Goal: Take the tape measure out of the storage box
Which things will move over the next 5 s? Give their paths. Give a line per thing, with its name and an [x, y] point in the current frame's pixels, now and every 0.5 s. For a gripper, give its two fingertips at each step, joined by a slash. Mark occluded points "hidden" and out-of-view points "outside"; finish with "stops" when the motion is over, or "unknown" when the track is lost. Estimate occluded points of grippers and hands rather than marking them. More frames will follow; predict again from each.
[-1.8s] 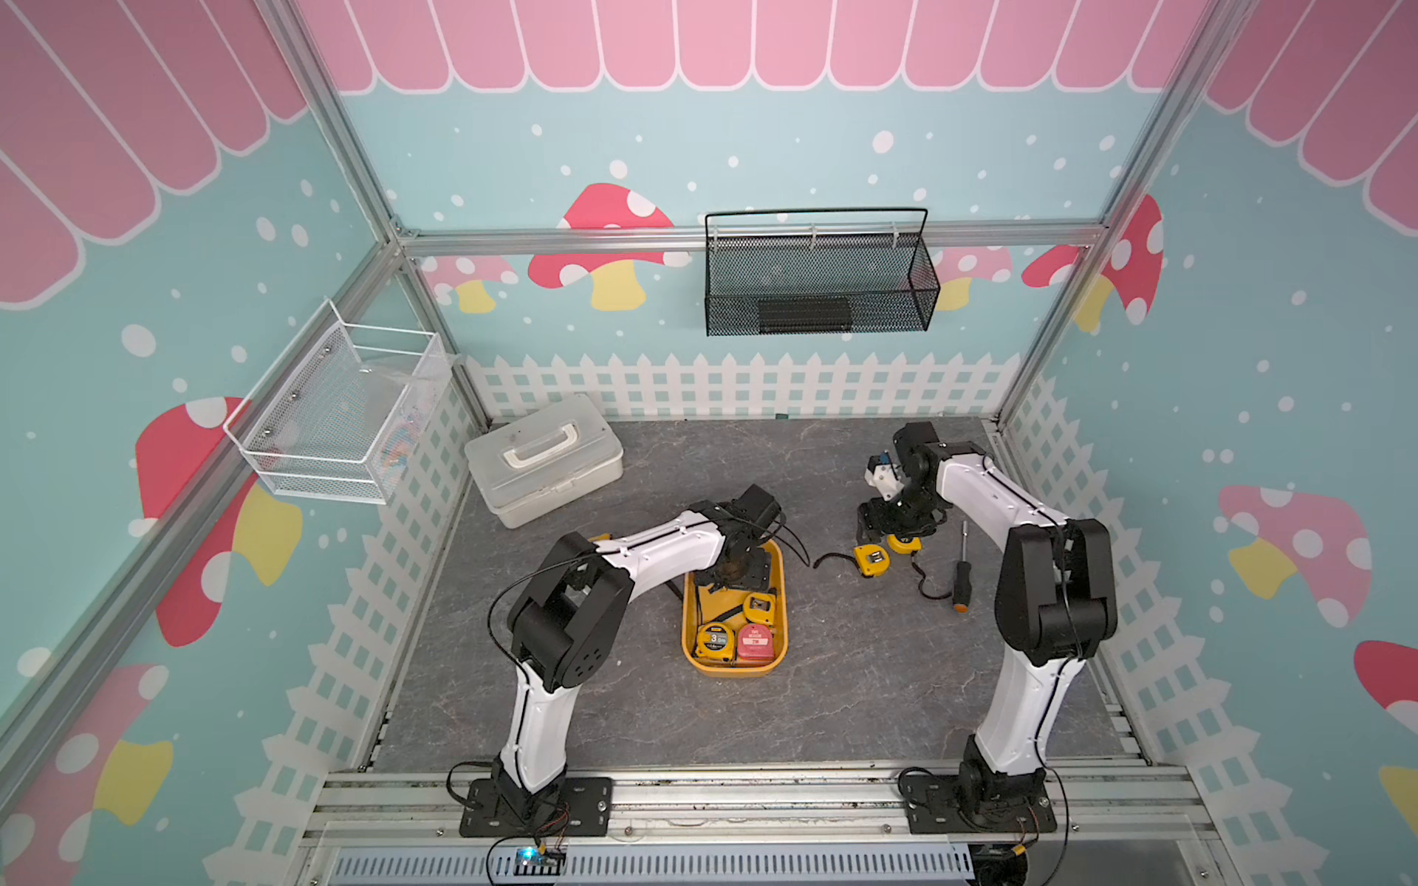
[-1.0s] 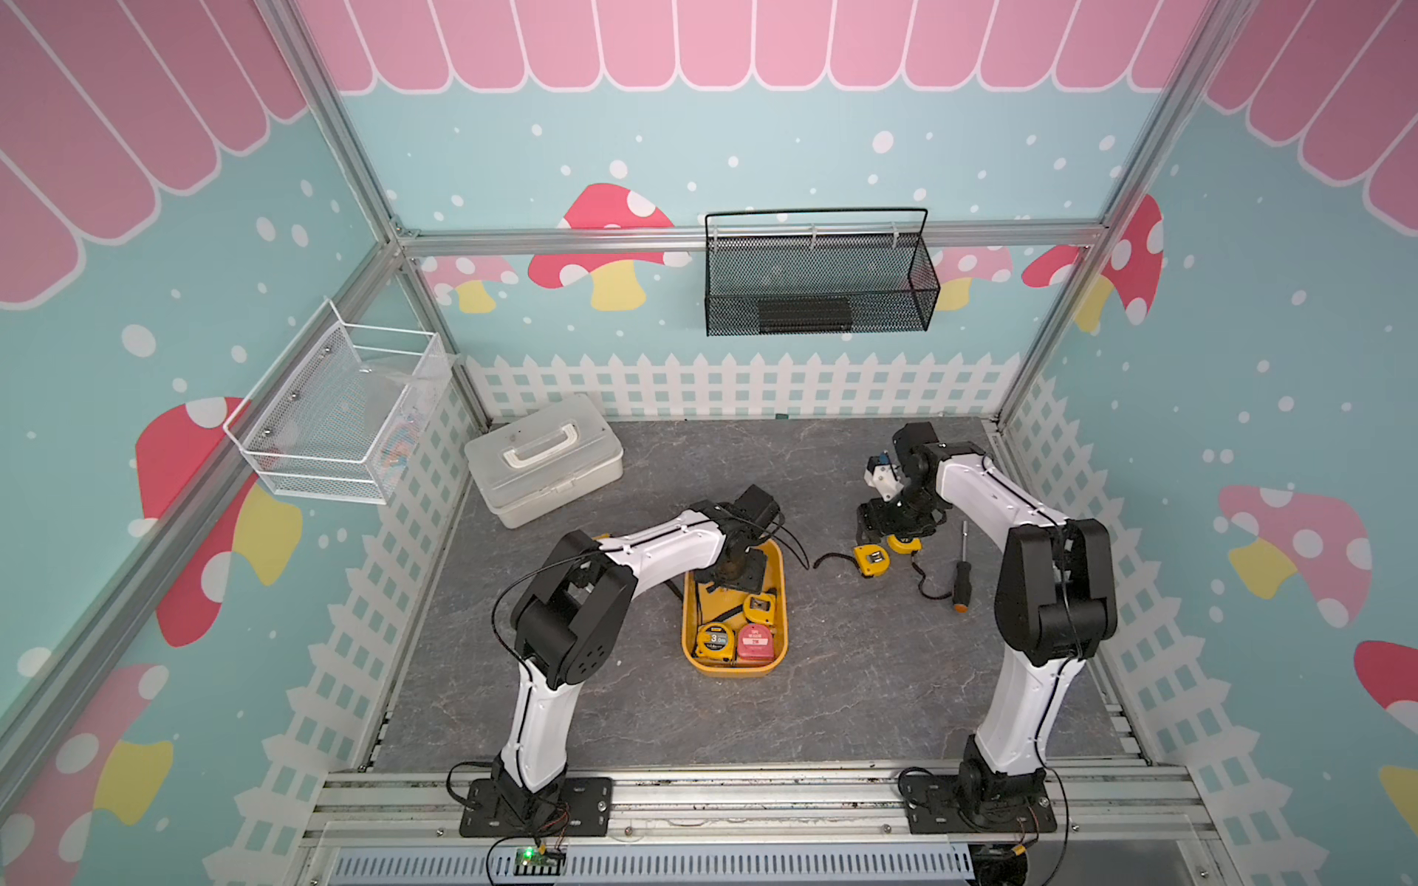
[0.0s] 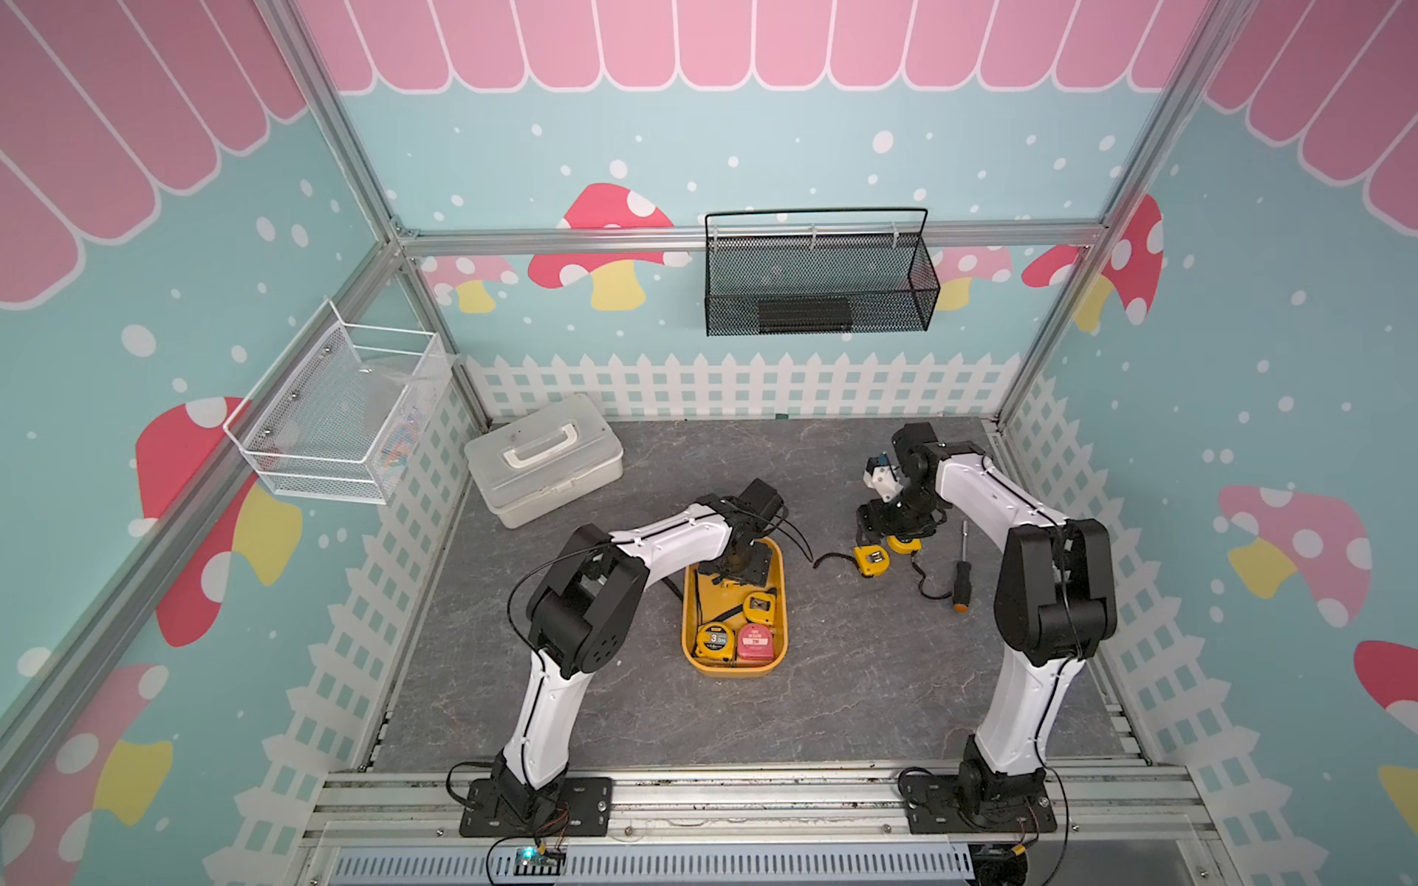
robot's left gripper: [720, 568]/[757, 576] [723, 568]/[756, 577] [719, 564]/[754, 577] [725, 565]/[763, 569] [721, 570]/[755, 572] [720, 570]/[749, 573] [719, 545]/[748, 547] [661, 505]/[691, 503] [626, 519]/[655, 517] [623, 536]/[650, 533] [621, 539]/[652, 536]

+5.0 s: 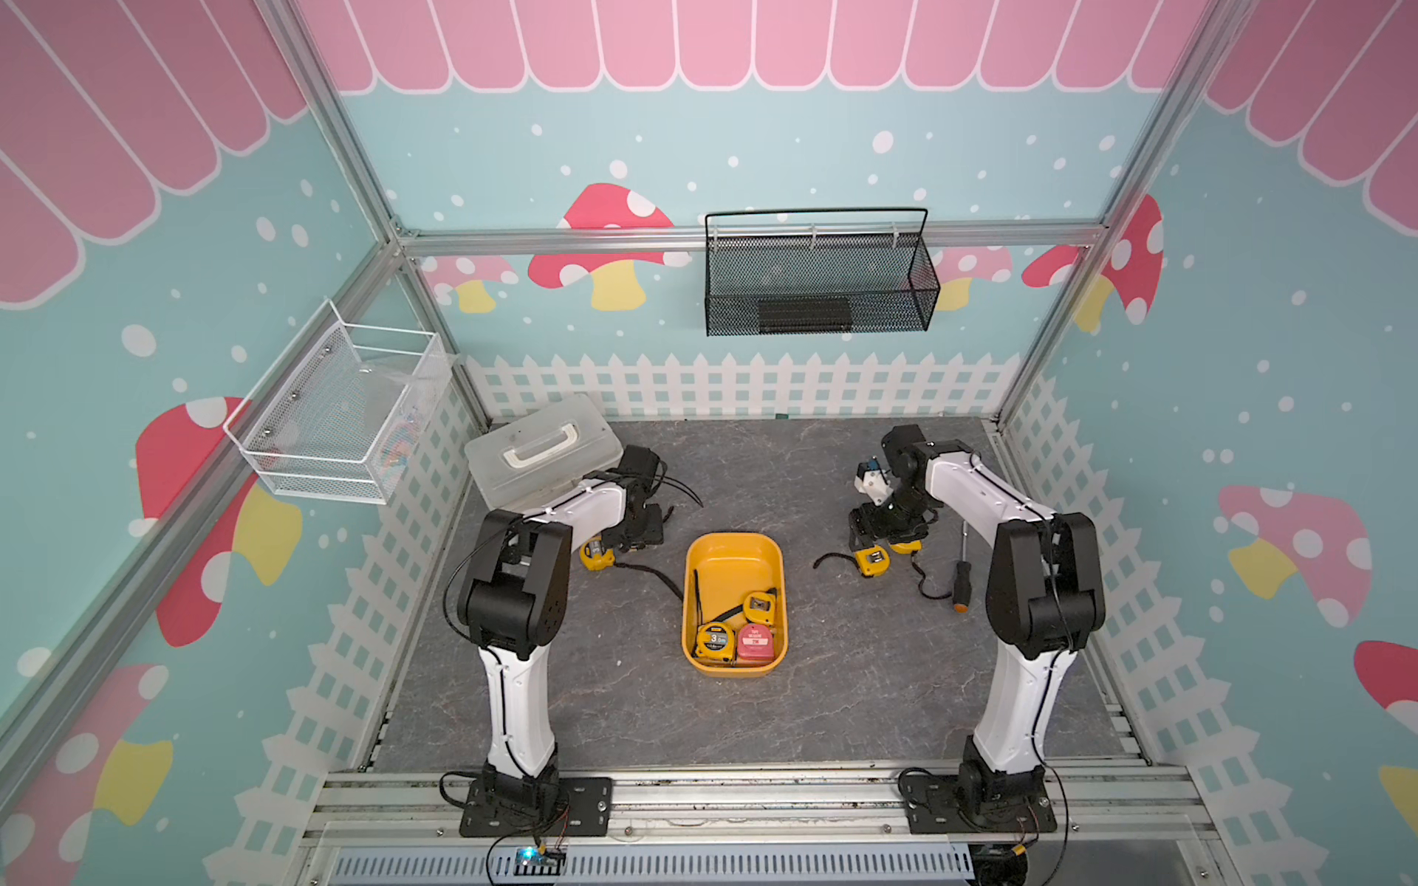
robot's left gripper: [621, 539]/[652, 536] [616, 527]/[653, 524] [595, 516]/[638, 509] [571, 542]/[619, 533] [569, 540]/[617, 532] [566, 536]/[615, 527] [569, 539]/[618, 530] stops
robot's right gripper: [853, 548]/[889, 543] [843, 541]/[879, 532] [773, 553]/[804, 528] [739, 574]/[766, 541] [726, 597]/[751, 562] [720, 600]/[744, 564] [734, 615]/[751, 574] [752, 620]/[763, 580] [757, 617]/[766, 581] [749, 602]/[757, 568] [748, 603]/[758, 565]

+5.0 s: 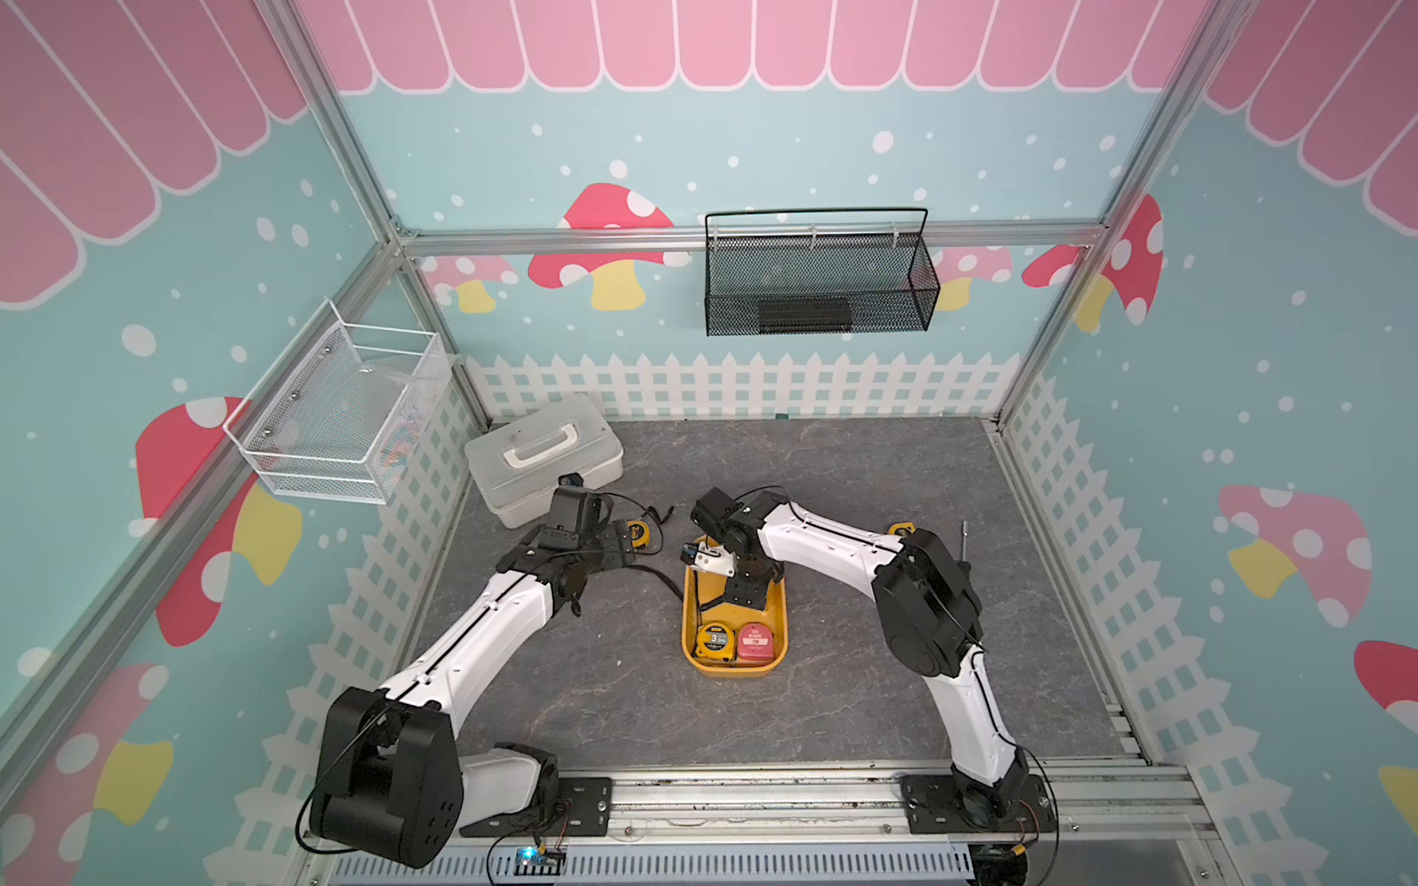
robot's right gripper: [748, 603]/[758, 565] [751, 610]/[760, 575] [753, 606]/[760, 579] [747, 601]/[755, 574] [743, 586]/[753, 560] [755, 556]/[768, 531] [785, 532]/[800, 509] [818, 512]/[836, 493] [836, 513]/[855, 497] [843, 522]/[863, 507] [845, 525]/[865, 510]

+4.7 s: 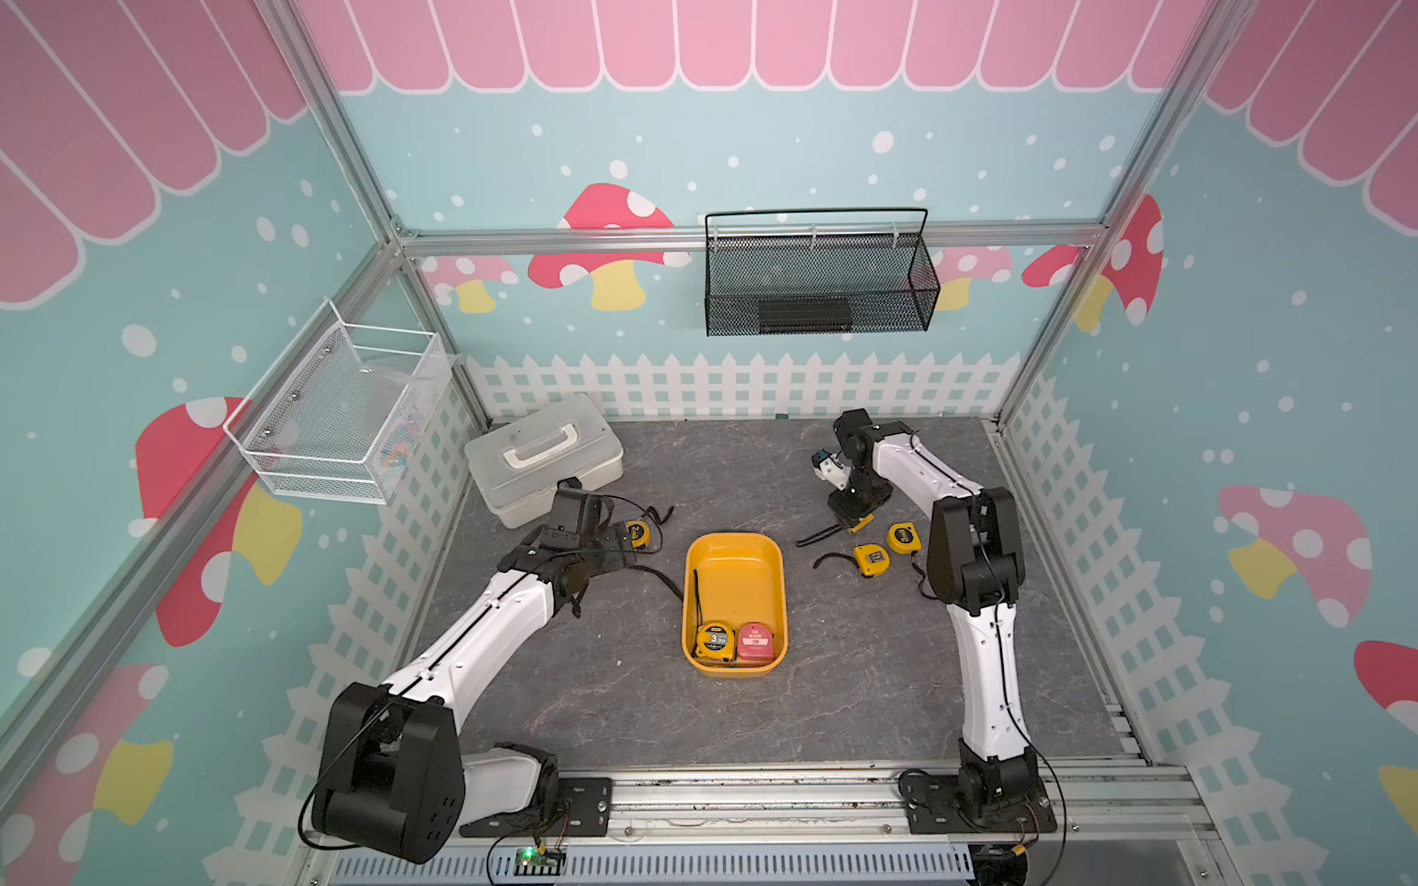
robot's left gripper: [578, 553]/[625, 540] [579, 554]/[626, 541] [589, 555]/[636, 544] [639, 569]/[687, 570] [689, 597]/[735, 609] [707, 617]/[751, 626] [699, 629]/[743, 636] [702, 632]/[743, 638] [703, 628]/[742, 633] [701, 617]/[738, 623] [700, 608]/[743, 614]
robot's right gripper: [845, 525]/[865, 510] [845, 525]/[865, 510] [843, 525]/[869, 507] [834, 499]/[869, 476] [827, 520]/[863, 500] [822, 521]/[858, 501] [820, 526]/[855, 507] [819, 530]/[854, 511] stops

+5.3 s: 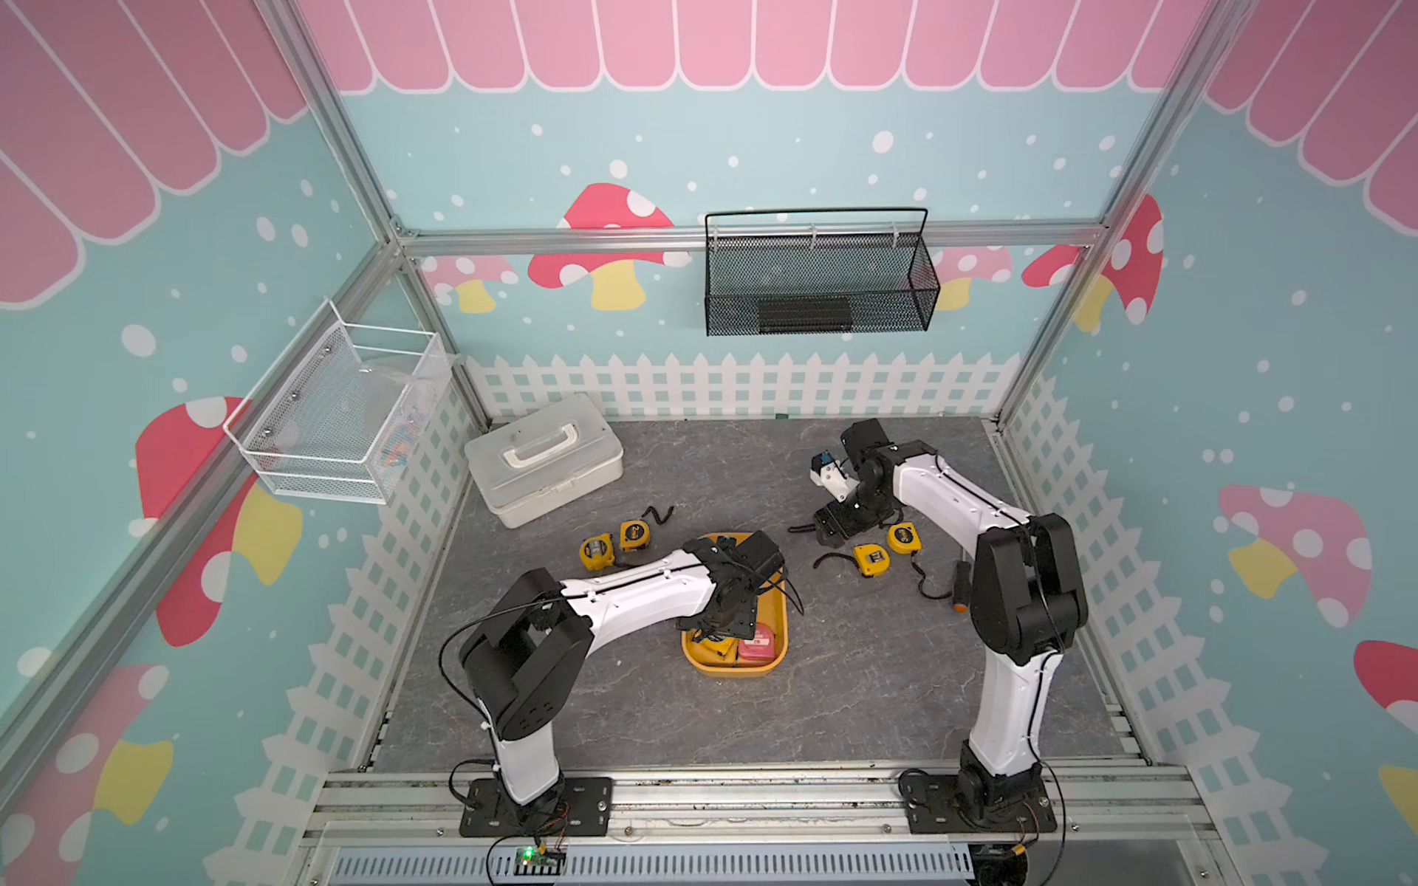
yellow tape measure with round black label: [716, 638] [718, 638] [720, 631] [731, 607] [731, 605] [727, 602] [727, 602] [725, 608] [724, 609] [728, 596] [722, 580]
robot's left gripper: [696, 620]/[739, 626] [697, 629]/[740, 635] [707, 620]/[742, 626] [715, 595]/[753, 602] [709, 592]/[752, 602] [708, 593]/[746, 601] [713, 593]/[746, 600] [706, 597]/[745, 605] [710, 600]/[743, 606] [714, 588]/[748, 593] [684, 548]/[719, 550]

